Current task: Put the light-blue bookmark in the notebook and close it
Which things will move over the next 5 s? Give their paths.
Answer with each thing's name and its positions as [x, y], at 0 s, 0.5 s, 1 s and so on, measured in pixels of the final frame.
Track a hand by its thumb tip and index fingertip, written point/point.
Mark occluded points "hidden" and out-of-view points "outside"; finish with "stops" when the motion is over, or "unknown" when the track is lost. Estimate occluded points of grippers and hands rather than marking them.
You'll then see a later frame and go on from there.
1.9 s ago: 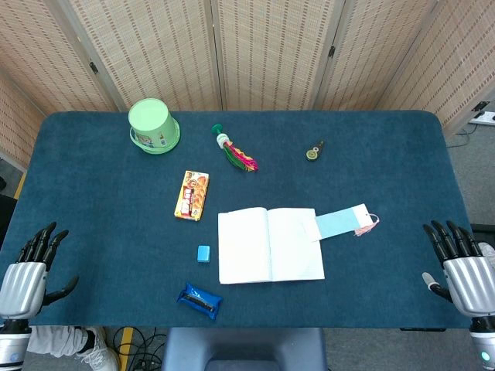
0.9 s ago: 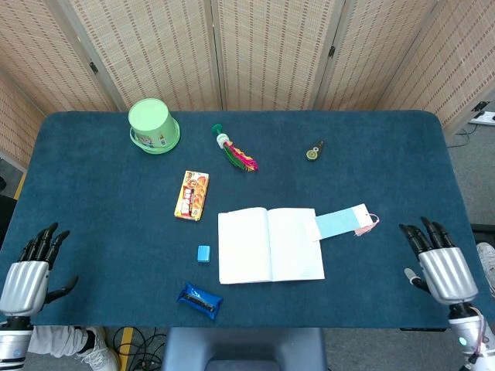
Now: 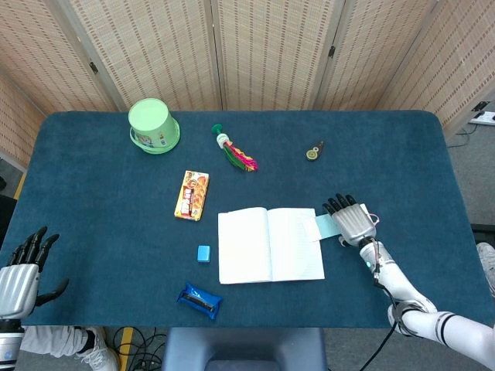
light-blue bookmark with pink tassel: [338, 223] [338, 223] [338, 223] [334, 220] [318, 220] [286, 232] [280, 241] [280, 246] stops
left robot hand: [68, 280]/[59, 235] [68, 280]/[59, 235] [66, 281]/[56, 237] [66, 281]/[56, 237] [67, 281]/[57, 237] [60, 285]/[48, 240] [59, 288]/[47, 243] [60, 288]/[48, 244] [61, 288]/[50, 244] [63, 288]/[53, 243] [66, 288]/[56, 242]
right robot hand: [340, 238]/[323, 205] [338, 237]/[323, 209] [336, 236]/[322, 209] [335, 233]/[319, 207] [317, 233]/[298, 213] [279, 246]/[264, 239] [276, 253]/[261, 252] [278, 258]/[262, 257] [278, 259]/[262, 257] [285, 257]/[266, 253] [285, 271]/[259, 260]

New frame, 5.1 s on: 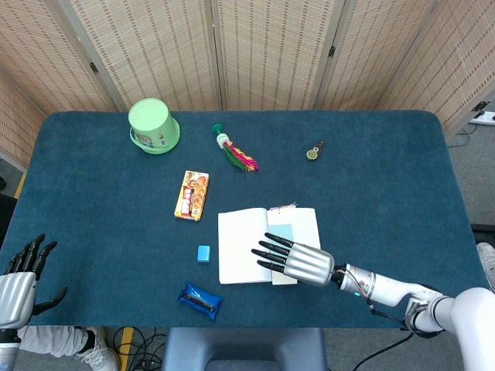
left robot hand: [67, 288]/[56, 242] [65, 290]/[55, 244] [65, 290]/[55, 244] [63, 291]/[53, 246] [63, 291]/[52, 246] [62, 290]/[51, 245] [68, 284]/[59, 238] [98, 272]/[99, 229] [145, 271]/[158, 236] [183, 281]/[207, 253] [206, 286]/[235, 260]
right robot hand: [285, 274]/[258, 262] [287, 283]/[251, 260] [276, 284]/[244, 264] [273, 282]/[240, 264] [271, 280]/[237, 263] [278, 276]/[243, 255] [302, 260]/[271, 235] [319, 251]/[293, 225] [331, 248]/[307, 221] [335, 248]/[313, 222] [335, 249]/[314, 224]

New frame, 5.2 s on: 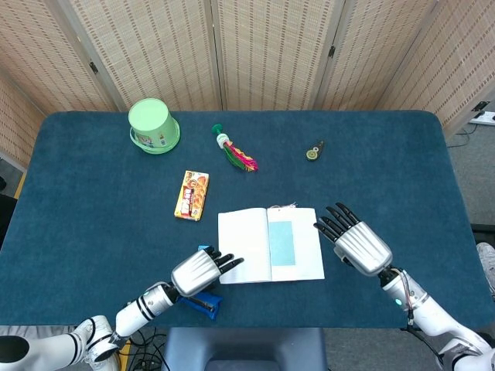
light-blue bookmark with pink tassel: [282, 243] [282, 243] [282, 243] [282, 243] [285, 241] [290, 237] [294, 234] stops
notebook with yellow and white cover: [271, 245] [271, 245] [271, 245] [271, 245] [274, 242] [278, 236] [286, 231] [298, 231] [304, 234] stops
left robot hand: [214, 285]/[244, 260] [221, 284]/[250, 259] [224, 283]/[252, 259] [226, 283]/[254, 256] [229, 279]/[253, 252] [232, 270]/[254, 244] [244, 259]/[261, 228] [271, 258]/[286, 223] [279, 258]/[297, 222] [270, 252]/[289, 213] [187, 223]/[193, 181]
right robot hand: [336, 250]/[314, 225] [337, 250]/[316, 225] [339, 251]/[318, 225] [340, 251]/[319, 225] [340, 251]/[319, 225] [340, 249]/[320, 224] [340, 244]/[320, 218] [341, 234]/[322, 206] [343, 230]/[324, 201] [345, 231]/[326, 202] [362, 234]/[344, 206]

